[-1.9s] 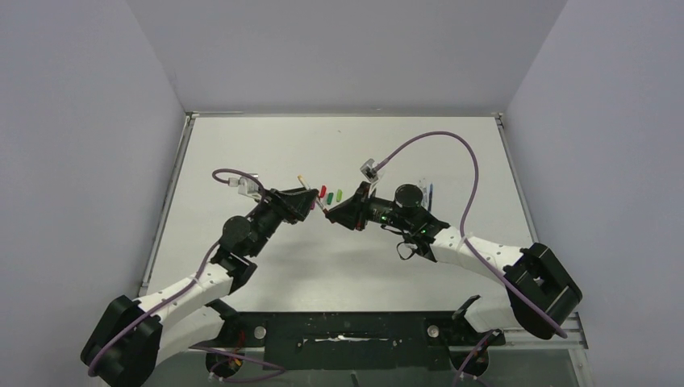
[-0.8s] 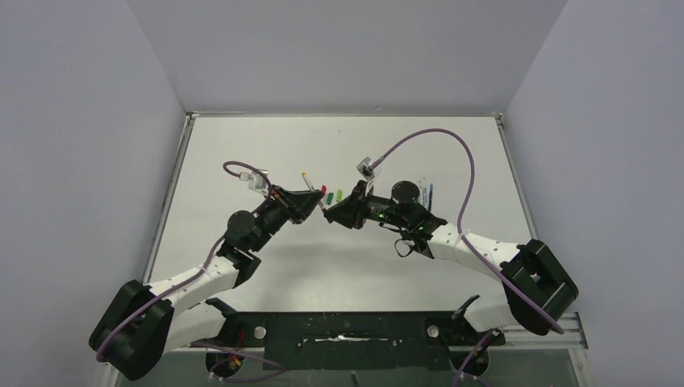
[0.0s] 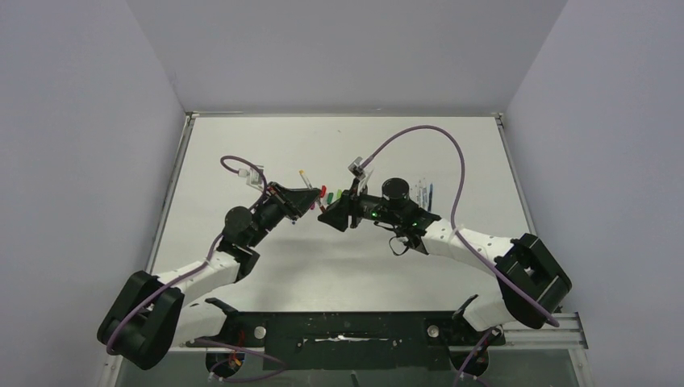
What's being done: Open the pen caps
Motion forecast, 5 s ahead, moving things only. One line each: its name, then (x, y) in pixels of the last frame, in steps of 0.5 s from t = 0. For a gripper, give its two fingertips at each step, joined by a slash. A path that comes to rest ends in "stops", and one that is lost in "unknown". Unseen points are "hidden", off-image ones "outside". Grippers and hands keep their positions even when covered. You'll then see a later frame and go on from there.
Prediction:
white pen with orange end: (311, 189) (308, 193) (300, 193) (288, 188) (284, 188) (283, 187) (300, 181) (364, 182) (395, 199) (407, 205) (407, 205)
left gripper: (320, 189)/(317, 195) (316, 194)/(314, 198) (308, 192)/(306, 197) (294, 182)/(292, 188) (291, 181)/(288, 186) (290, 181)/(287, 186) (307, 179)/(304, 184) (369, 180)/(368, 185) (393, 196)/(392, 201) (390, 168)/(403, 197) (349, 162)/(371, 189)
right gripper: (321, 214)/(318, 219) (317, 215)/(315, 220) (318, 230)/(316, 235) (324, 240)/(325, 245) (329, 204)/(334, 207) (324, 207)/(339, 208) (339, 181)/(345, 209) (387, 181)/(384, 218) (399, 193)/(394, 229) (398, 197)/(392, 233) (390, 189)/(387, 226)

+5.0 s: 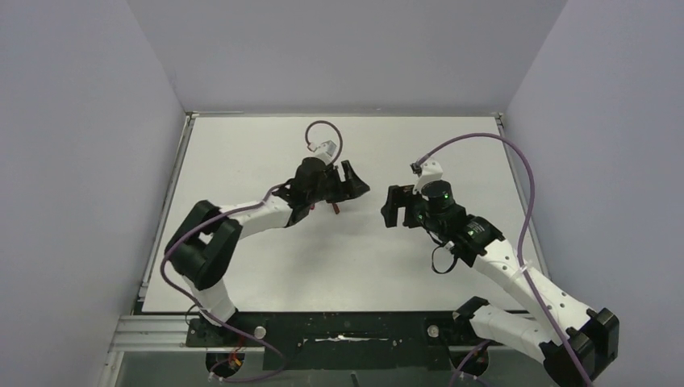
white pen with blue end: hidden (287, 213) (287, 213) (286, 213) (285, 213) (283, 214) (281, 215) (281, 215) (283, 213) (300, 223) (327, 228)
blue pen cap: hidden hidden (280, 201) (280, 201) (280, 201) hidden hidden hidden hidden (295, 216) (316, 215)
left gripper: (346, 161)/(369, 188) (300, 173)/(307, 195) (269, 177)/(273, 200) (262, 179)/(267, 204) (260, 181)/(265, 206) (257, 182)/(262, 209) (254, 184)/(259, 212) (255, 185)/(259, 214) (257, 186)/(261, 215) (266, 184)/(271, 212) (286, 180)/(285, 207)
right gripper: (390, 188)/(387, 226) (334, 175)/(340, 210) (292, 178)/(304, 208) (278, 187)/(294, 215) (273, 191)/(290, 218) (268, 190)/(286, 218) (263, 189)/(281, 217) (263, 192)/(279, 219) (274, 205)/(283, 220) (294, 218)/(302, 229) (322, 224)/(329, 233)

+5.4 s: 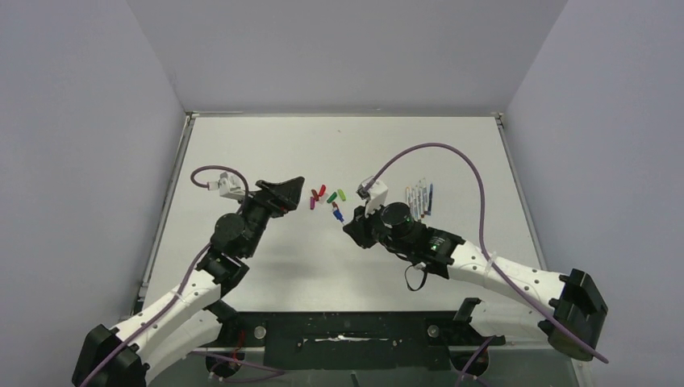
white pen with blue end: (347, 228) (343, 222) (337, 216) (334, 213) (333, 211) hidden hidden (352, 238) hidden (399, 207) (398, 209)
blue pen cap: (338, 215) (332, 210) (326, 203) (323, 200) (323, 199) hidden hidden (313, 196) (309, 196) stops
left gripper: (302, 177)/(296, 203) (318, 184)/(307, 200) (326, 186)/(318, 201) (328, 188)/(321, 200) (329, 189)/(323, 197) (331, 189)/(326, 196) (329, 189)/(325, 194) (316, 187)/(313, 193) (311, 188)/(308, 194) stops
right gripper: (344, 228)/(349, 232) (338, 222)/(345, 226) (330, 214)/(338, 219) (326, 210)/(335, 216) (327, 207)/(335, 214) (326, 206)/(333, 212) (327, 213)/(335, 218) (347, 231)/(355, 236) (371, 214)/(378, 220) (393, 202)/(401, 204) (392, 201)/(402, 203)

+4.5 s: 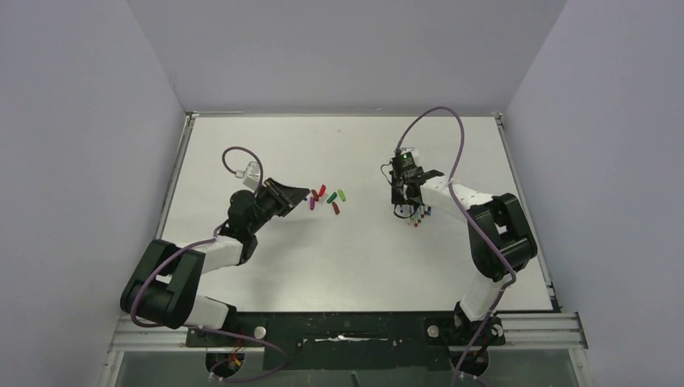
left gripper: (310, 189)/(307, 195) (307, 186)/(304, 192) (305, 183)/(302, 190) (308, 192)/(305, 197) (312, 196)/(309, 201) (313, 192)/(313, 202) (288, 173)/(301, 202) (245, 198)/(267, 212) (197, 217)/(244, 200) (194, 208)/(239, 193) (195, 204)/(240, 191)
right gripper: (393, 202)/(401, 204) (392, 201)/(402, 203) (391, 199)/(403, 202) (386, 170)/(387, 202) (386, 167)/(385, 202) (393, 167)/(389, 203) (427, 174)/(438, 203) (451, 186)/(503, 201) (465, 180)/(515, 198) (461, 175)/(510, 189) (451, 179)/(500, 186)

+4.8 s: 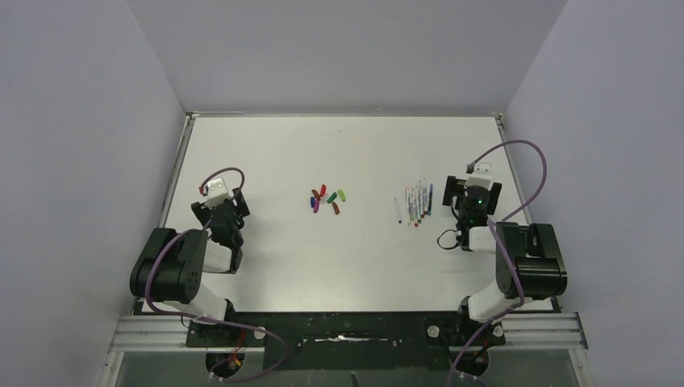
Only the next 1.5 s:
right gripper: (450, 177)/(499, 184) (453, 182)/(503, 191) (457, 186)/(507, 197) (460, 190)/(510, 203)

